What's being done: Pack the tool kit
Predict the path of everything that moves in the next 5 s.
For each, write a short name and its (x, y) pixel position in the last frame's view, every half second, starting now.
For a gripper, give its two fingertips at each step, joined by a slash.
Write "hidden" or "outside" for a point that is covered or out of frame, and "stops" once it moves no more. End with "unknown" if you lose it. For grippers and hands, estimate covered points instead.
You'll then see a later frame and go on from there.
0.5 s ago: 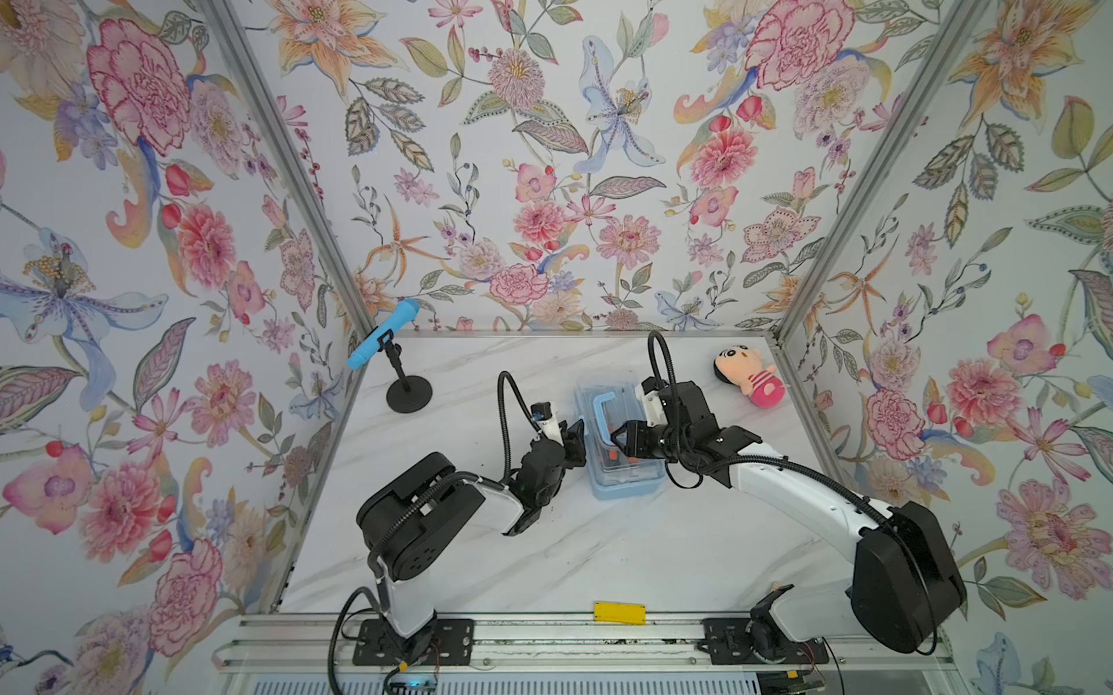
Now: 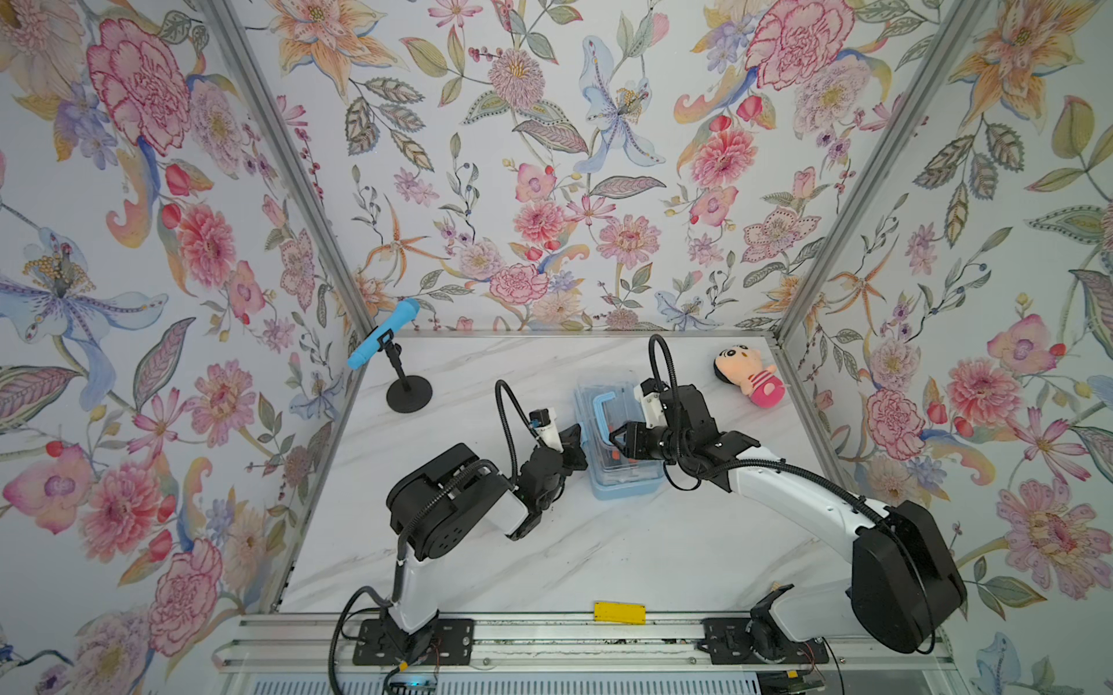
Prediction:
robot's left gripper: (580, 428)/(580, 428) (563, 416)/(568, 415) (543, 423)/(549, 422) (571, 440)/(573, 439) (576, 435)/(579, 435) (578, 433)/(580, 433) (571, 436)/(576, 435) (531, 423)/(569, 418) (495, 401)/(540, 399) (449, 406)/(498, 408) (373, 451)/(420, 436)
robot's right gripper: (610, 438)/(623, 439) (620, 429)/(633, 430) (669, 404)/(683, 409) (663, 425)/(675, 429) (649, 423)/(661, 427) (646, 421)/(657, 424) (643, 420)/(654, 423) (634, 422)/(645, 425) (656, 408)/(698, 409) (671, 426)/(719, 423) (675, 428)/(722, 424)

